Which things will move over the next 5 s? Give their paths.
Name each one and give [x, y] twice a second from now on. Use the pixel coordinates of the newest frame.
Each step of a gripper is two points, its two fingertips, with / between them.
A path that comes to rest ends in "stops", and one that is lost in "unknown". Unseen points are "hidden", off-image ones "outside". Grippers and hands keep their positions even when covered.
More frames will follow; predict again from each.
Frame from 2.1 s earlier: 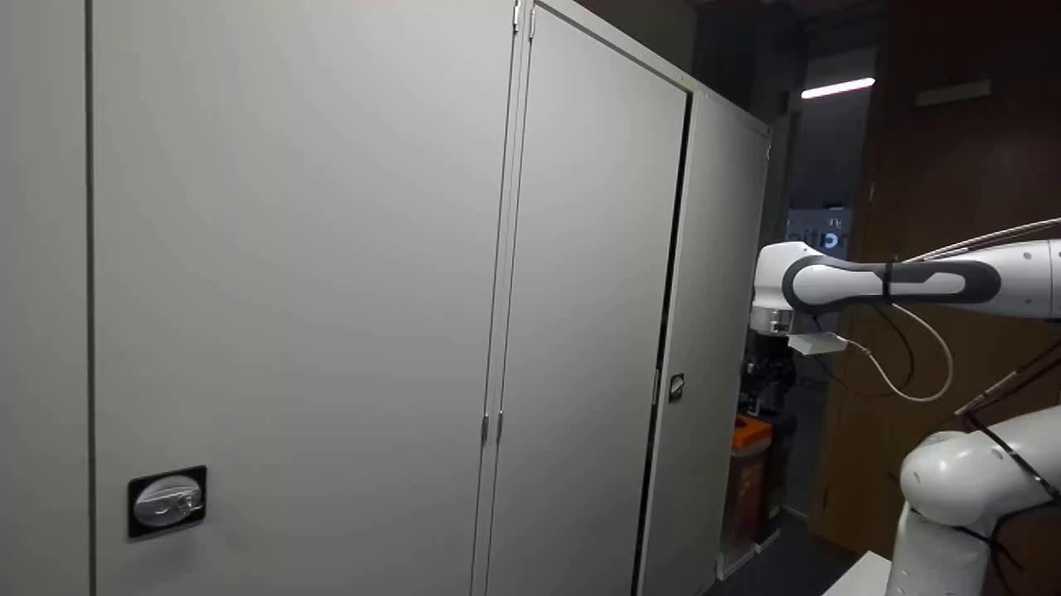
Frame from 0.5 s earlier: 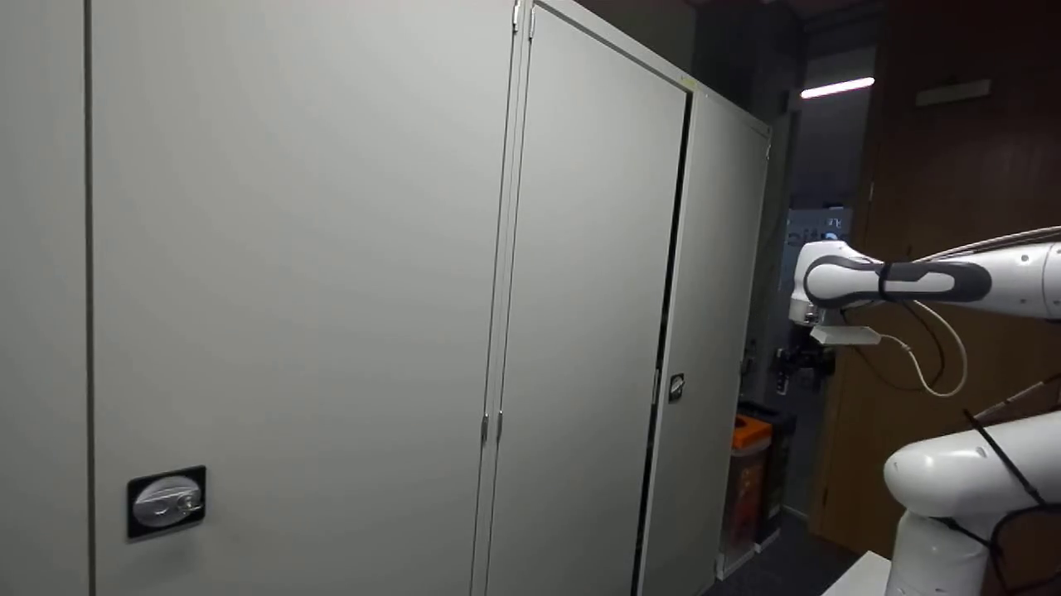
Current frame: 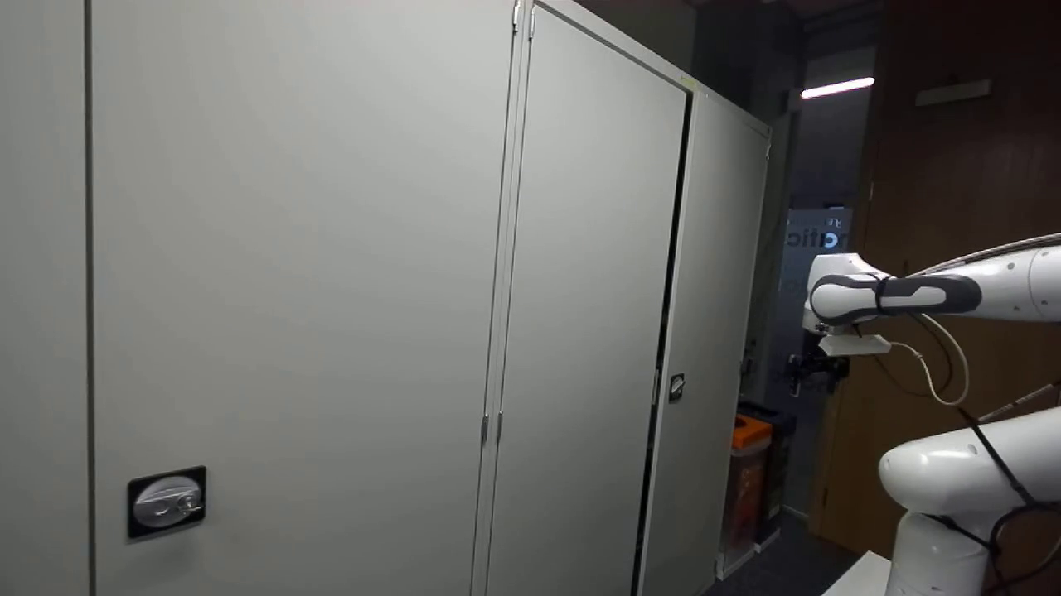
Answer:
gripper: [828, 392]/[795, 394] [822, 393]/[789, 394] [815, 394]/[785, 386] [799, 392]/[776, 377] [778, 383]/[762, 362] [776, 382]/[762, 361] [776, 381]/[762, 361] [776, 381]/[762, 361] [776, 381]/[762, 361] [776, 382]/[762, 361] [780, 390]/[765, 369]

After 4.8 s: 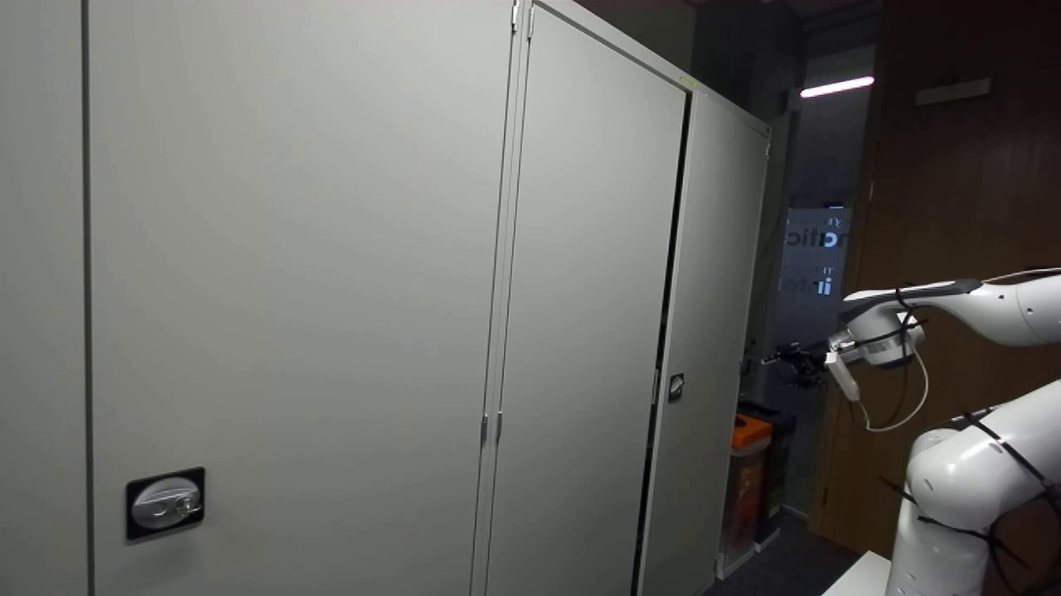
gripper: [778, 385]/[763, 364] [783, 393]/[766, 373] [773, 390]/[755, 371] [760, 387]/[744, 369] [755, 386]/[742, 367] [746, 378]/[736, 358] [738, 374]/[731, 353] [730, 376]/[725, 356] [723, 381]/[719, 360] [719, 384]/[716, 362] [713, 386]/[710, 363]

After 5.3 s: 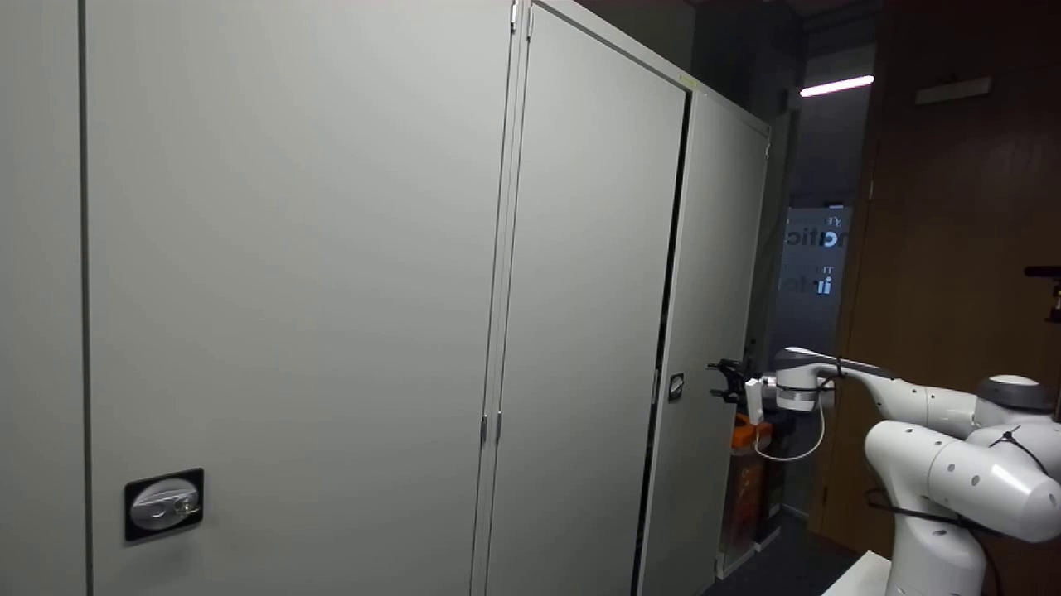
gripper: [710, 390]/[706, 368] [707, 397]/[701, 377] [700, 396]/[694, 376] [695, 394]/[689, 374] [691, 394]/[686, 373] [690, 402]/[684, 380] [690, 399]/[686, 382] [689, 400]/[684, 381] [685, 398]/[681, 381] stops

